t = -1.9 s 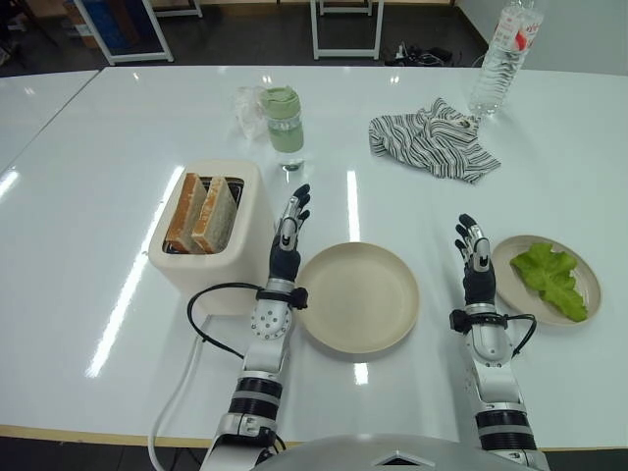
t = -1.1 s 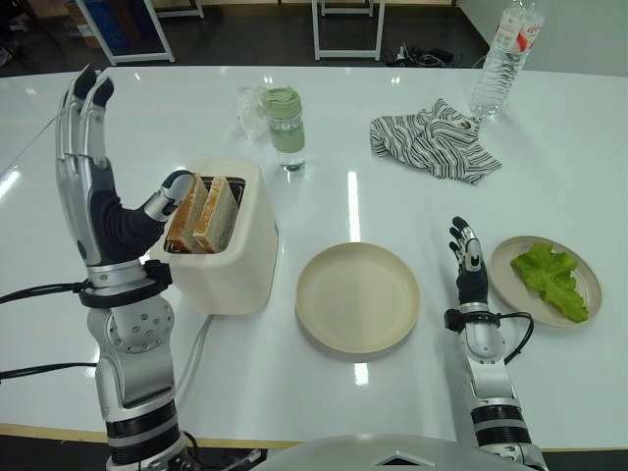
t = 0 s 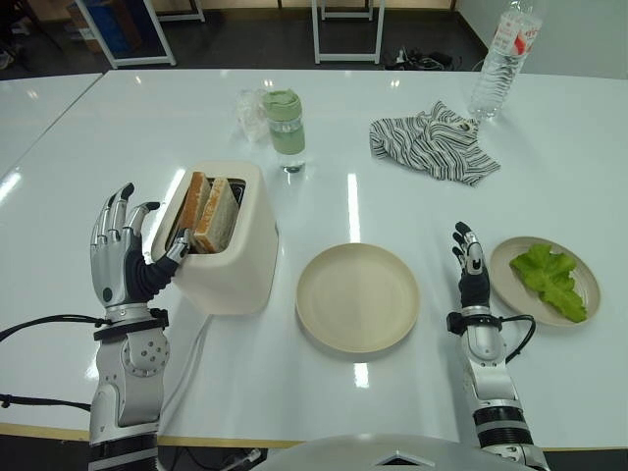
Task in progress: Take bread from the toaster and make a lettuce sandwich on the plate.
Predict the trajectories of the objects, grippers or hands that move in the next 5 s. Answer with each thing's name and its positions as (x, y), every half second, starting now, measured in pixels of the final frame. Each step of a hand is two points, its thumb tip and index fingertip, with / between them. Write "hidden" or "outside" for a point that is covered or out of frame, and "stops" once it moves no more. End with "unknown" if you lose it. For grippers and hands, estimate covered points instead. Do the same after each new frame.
slice of bread: (197, 219) (197, 216) (197, 215) (197, 215) (193, 209) (176, 160) (249, 144) (367, 231) (364, 267) (357, 283) (362, 303)
left robot hand: (187, 232)/(158, 205) (192, 236)/(162, 206) (202, 238)/(169, 206) (193, 231)/(173, 212) (183, 218)/(171, 208) (159, 147)/(134, 131) (224, 101)/(190, 78) (355, 193)/(336, 174) (356, 233)/(342, 222) (353, 249)/(338, 240) (364, 261)/(343, 232)
right robot hand: (474, 246)/(458, 223) (472, 248)/(458, 226) (471, 249)/(457, 229) (472, 251)/(458, 230) (472, 253)/(458, 231) (467, 254)/(455, 234) stops

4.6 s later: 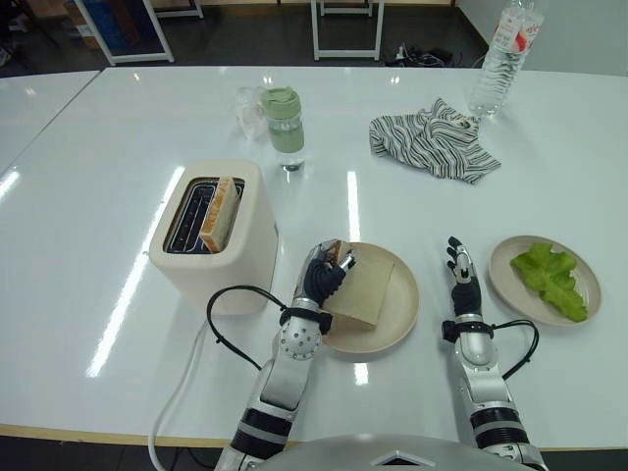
slice of bread: (357, 286) (362, 303) (362, 303) (362, 303) (363, 303) (375, 307) stops
green lettuce leaf: (549, 279) (549, 279) (549, 279) (549, 279) (549, 279) (548, 273) (544, 267) (459, 275) (391, 283) (386, 288) (381, 293)
beige plate: (358, 297) (358, 297) (358, 297) (358, 297) (359, 298) (373, 301) stops
left robot hand: (353, 252)/(339, 242) (362, 260)/(341, 225) (338, 260)/(321, 217) (298, 273)/(289, 253) (308, 274)/(303, 258) (325, 276)/(319, 258) (320, 273)/(314, 240) (320, 273)/(314, 244) (320, 274)/(314, 248) stops
right robot hand: (462, 255)/(451, 237) (463, 254)/(453, 235) (482, 250)/(480, 223) (525, 242)/(542, 201) (539, 286)/(577, 245) (557, 302)/(572, 268) (569, 284)/(576, 265) (489, 289)/(491, 268) (425, 293)/(424, 268) (426, 293)/(430, 256) (428, 293)/(435, 243)

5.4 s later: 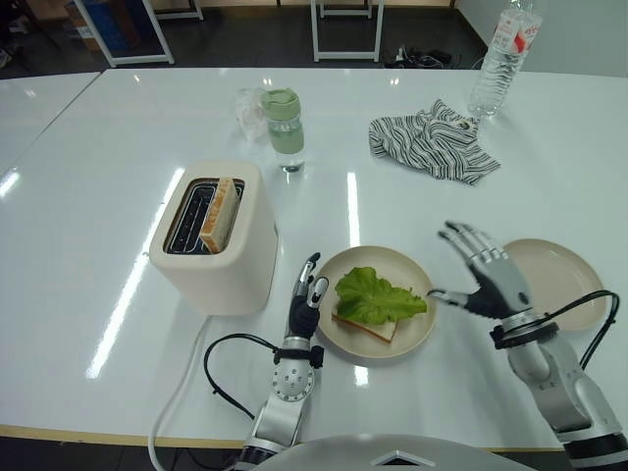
slice of bread: (221, 221) (221, 221) (221, 221) (217, 218) (211, 147) (289, 141) (408, 223) (399, 255) (390, 281) (385, 283) (379, 285)
left robot hand: (325, 279)/(318, 253) (235, 214)/(190, 158) (228, 218)/(175, 170) (217, 226)/(191, 205) (198, 162)/(169, 142) (263, 148)/(237, 123) (382, 208)/(372, 185) (389, 233)/(385, 212) (393, 254)/(394, 235) (386, 256)/(385, 239) (378, 259)/(377, 244)
right robot hand: (429, 293)/(440, 233) (505, 249)/(495, 201) (514, 243)/(503, 200) (511, 246)/(501, 206) (508, 247)/(499, 209) (506, 246)/(498, 211) (503, 248)/(496, 213) (498, 254)/(495, 221) (494, 260)/(494, 228) (489, 262)/(493, 229) (484, 265)/(492, 230)

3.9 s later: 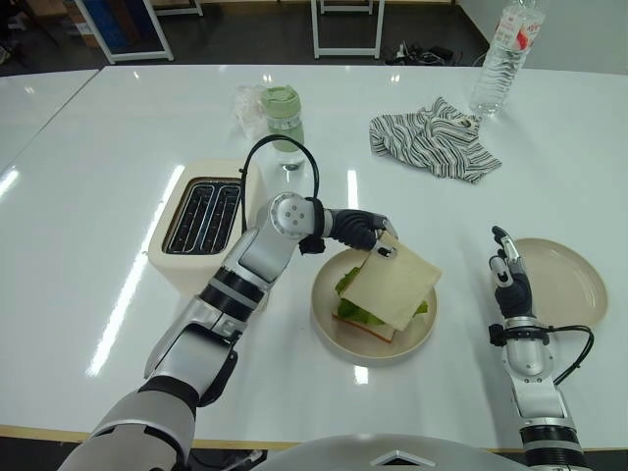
slice of bread: (391, 281) (386, 283) (380, 285) (376, 287) (377, 288) (376, 290) (377, 294) (386, 296) (388, 291) stops
left robot hand: (394, 253)/(395, 234) (387, 256)/(387, 238) (380, 258)/(379, 243) (374, 261)/(371, 247) (374, 262)/(371, 248) (380, 249)/(375, 228) (425, 174)/(404, 122) (397, 150)/(373, 96) (355, 200)/(345, 139) (300, 345)/(305, 328) (319, 357)/(322, 338)
right robot hand: (495, 259)/(495, 228) (490, 262)/(493, 229) (485, 265)/(492, 230) (474, 273)/(489, 229) (399, 337)/(400, 271) (361, 366)/(353, 300) (358, 360)/(355, 300) (366, 359)/(364, 300) (404, 334)/(405, 269) (485, 351)/(477, 332) (427, 371)/(421, 351)

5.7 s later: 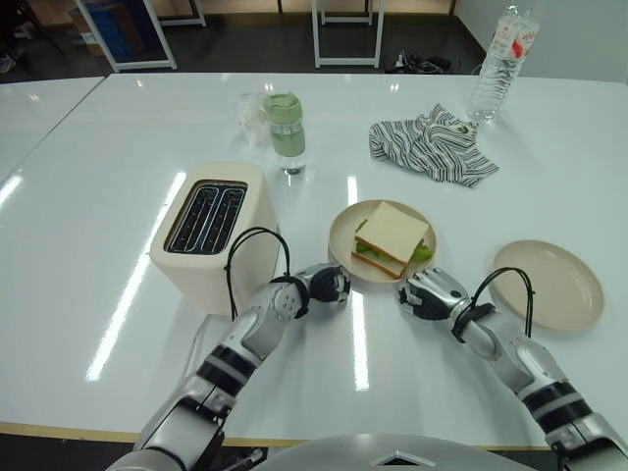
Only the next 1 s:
slice of bread: (387, 247) (389, 229) (388, 227)
slice of bread: (392, 233) (394, 213) (394, 211)
green lettuce leaf: (391, 242) (392, 223) (392, 221)
beige plate: (383, 241) (385, 222) (384, 220)
left robot hand: (344, 295)/(348, 280) (359, 280)/(362, 264) (317, 209)/(325, 175)
right robot hand: (404, 307)/(400, 289) (403, 292)/(400, 278) (448, 258)/(432, 220)

